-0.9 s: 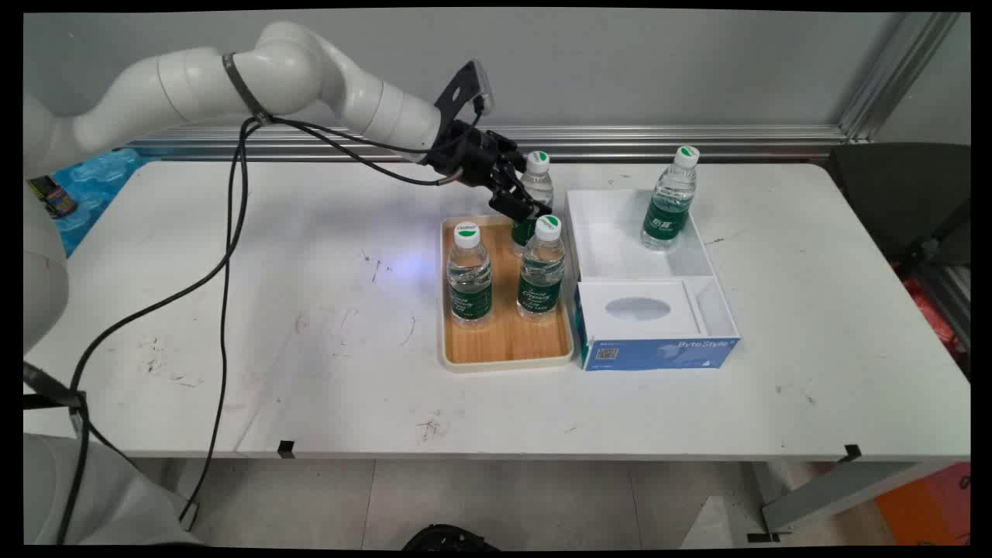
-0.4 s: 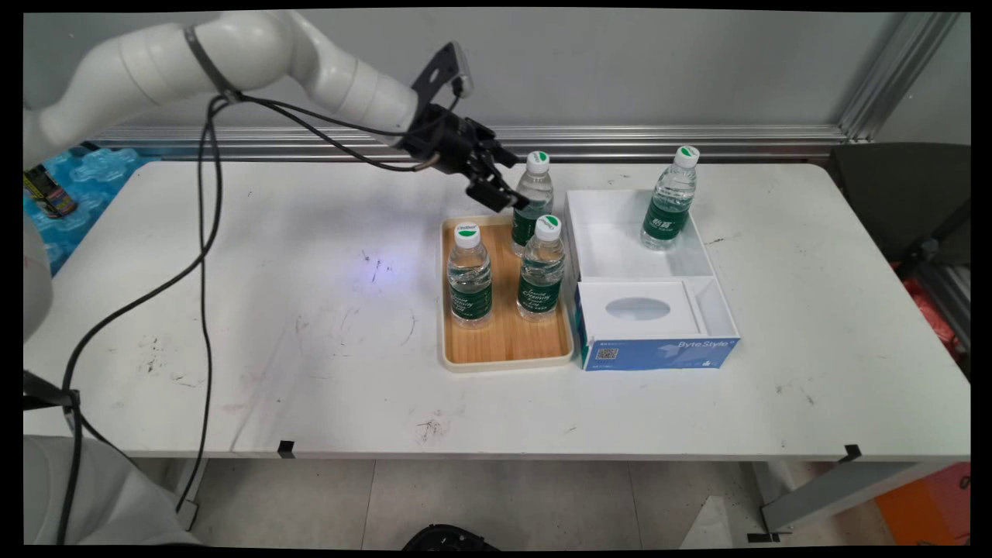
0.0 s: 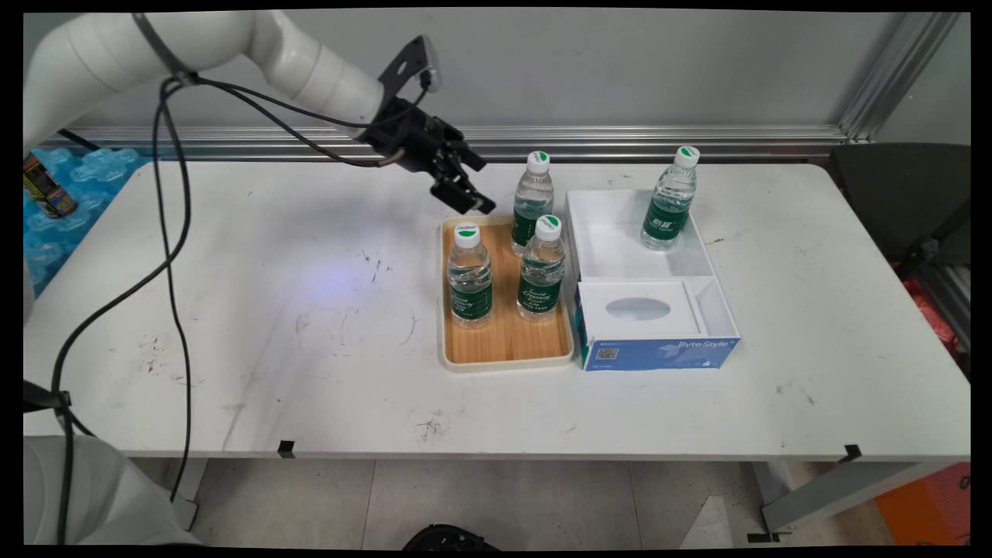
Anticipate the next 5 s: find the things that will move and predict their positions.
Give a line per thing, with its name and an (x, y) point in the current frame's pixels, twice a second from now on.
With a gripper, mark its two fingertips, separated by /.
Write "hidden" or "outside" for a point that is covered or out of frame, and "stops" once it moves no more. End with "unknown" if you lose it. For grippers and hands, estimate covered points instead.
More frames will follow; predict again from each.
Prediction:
black robot gripper: (490, 208)/(482, 164) (476, 196)/(470, 153) (505, 164)/(499, 121) (554, 144)/(544, 100) (607, 144)/(592, 101) (650, 157)/(631, 115) (674, 174)/(654, 132) (687, 185)/(667, 145) (694, 190)/(676, 155) (696, 188)/(682, 164) (693, 181)/(679, 158)

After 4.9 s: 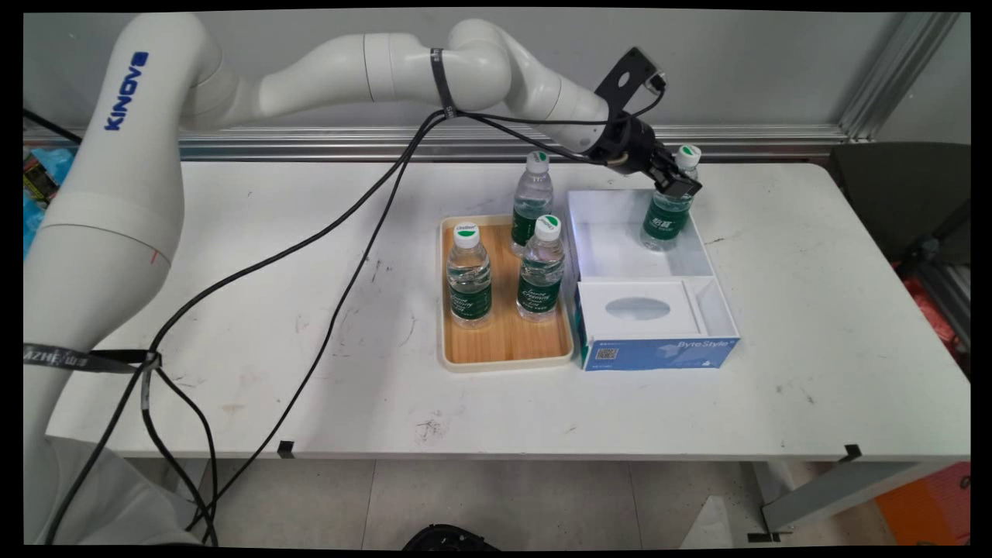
water bottle with green label: (671, 200) (659, 177) (642, 155) (598, 140) (553, 126) (515, 123) (490, 144) (464, 165) (465, 181) (474, 192) (477, 198)
black robot gripper: (696, 188)/(682, 164) (685, 163)/(671, 140) (670, 141)/(656, 118) (624, 128)/(612, 104) (579, 115)/(568, 91) (540, 114)/(531, 89) (513, 134)/(504, 110) (486, 154)/(478, 131) (486, 170)/(478, 145) (493, 181)/(485, 157) (496, 188)/(488, 164)

